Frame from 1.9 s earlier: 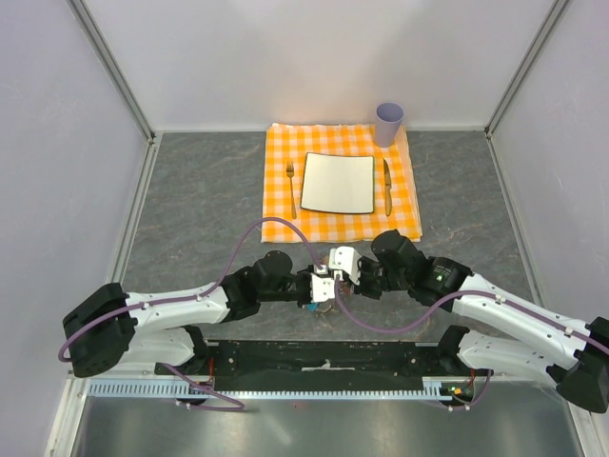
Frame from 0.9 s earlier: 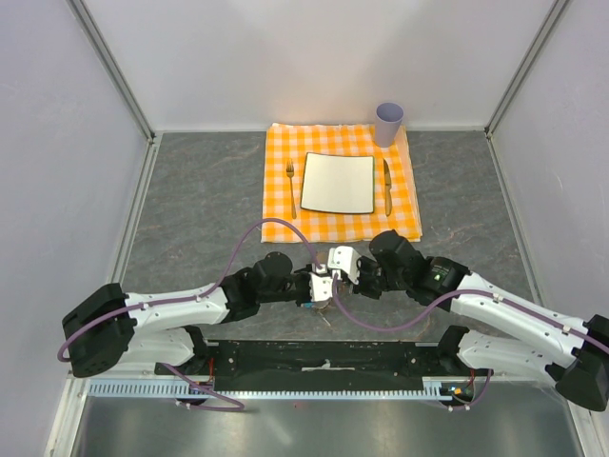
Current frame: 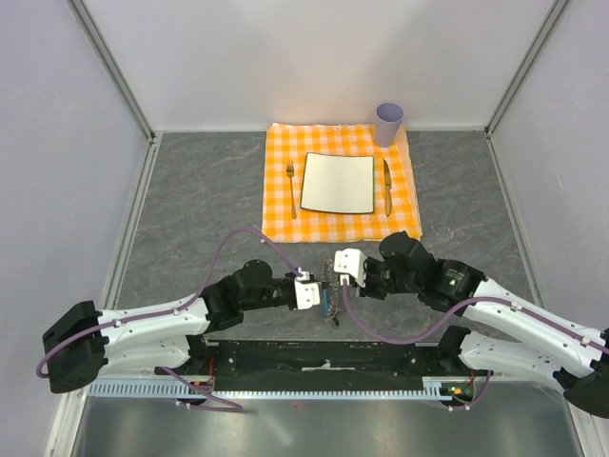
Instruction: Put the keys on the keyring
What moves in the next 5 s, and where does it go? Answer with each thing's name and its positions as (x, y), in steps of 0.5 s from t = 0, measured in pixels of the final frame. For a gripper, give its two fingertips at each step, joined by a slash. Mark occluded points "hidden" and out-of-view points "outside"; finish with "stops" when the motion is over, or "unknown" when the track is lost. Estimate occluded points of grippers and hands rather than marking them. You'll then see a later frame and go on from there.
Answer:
large metal keyring with blue handle and keys: (329, 290) (330, 290) (330, 288) (321, 276) (314, 273) (319, 280) (329, 284) (334, 287) stops
robot's left gripper: (330, 284)/(330, 284) (331, 285)/(331, 285) (331, 284)/(331, 284) (323, 268)/(323, 268) (305, 248)/(305, 248) (326, 279)/(326, 279) (332, 283)/(332, 283) (333, 280)/(333, 280) stops
robot's right gripper: (348, 283)/(348, 283) (342, 282)/(342, 282) (340, 284)/(340, 284) (349, 273)/(349, 273) (354, 264)/(354, 264) (351, 266)/(351, 266) (346, 275)/(346, 275) stops

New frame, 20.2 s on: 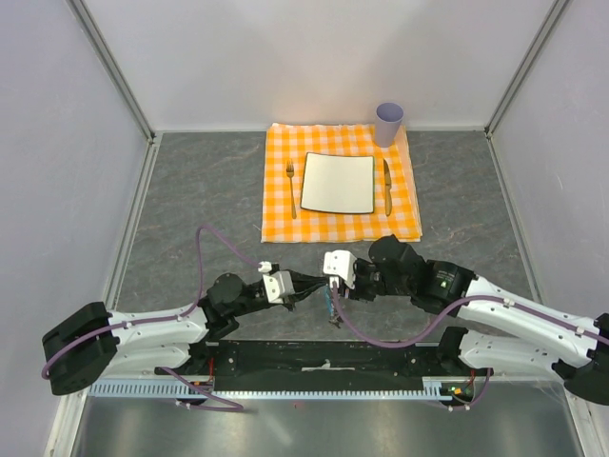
large metal keyring with blue handle and keys: (332, 294) (330, 292) (329, 291) (327, 290) (331, 289) (344, 287) (345, 288) (342, 289) (342, 290) (343, 290) (335, 288)
robot's left gripper: (331, 279)/(331, 279) (329, 279)/(329, 279) (329, 278)/(329, 278) (328, 278)/(328, 278) (328, 279)/(328, 279) (326, 271)/(328, 280) (334, 272)/(336, 282) (343, 275)/(343, 276) (343, 273)/(344, 277) (342, 275)/(342, 275) (335, 276)/(335, 276)
robot's right gripper: (336, 289)/(337, 276) (337, 278)/(340, 265) (333, 279)/(334, 270) (332, 277)/(332, 274) (332, 277)/(332, 277) (342, 273)/(342, 273) (343, 273)/(343, 273) (343, 274)/(343, 274) (345, 273)/(345, 273) (344, 272)/(344, 272) (342, 268)/(344, 261)

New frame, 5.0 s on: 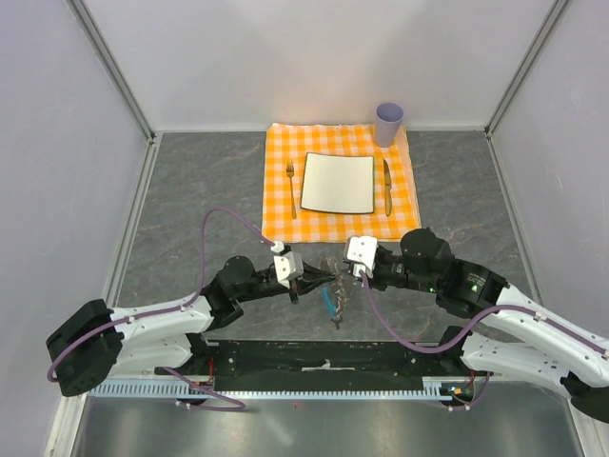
robot's left gripper: (335, 275)/(335, 275) (334, 274)/(334, 274) (333, 271)/(333, 271) (333, 273)/(333, 273) (332, 272)/(332, 272) (332, 273)/(332, 273) (332, 273)/(332, 273) (332, 273)/(332, 273) (331, 273)/(331, 273) (326, 262)/(329, 271) (334, 269)/(336, 277)
robot's right gripper: (342, 269)/(344, 262) (340, 273)/(341, 266) (340, 273)/(340, 273) (333, 280)/(333, 280) (338, 275)/(341, 264) (336, 272)/(339, 262) (335, 270)/(338, 260) (333, 270)/(335, 262) (333, 268)/(333, 268) stops

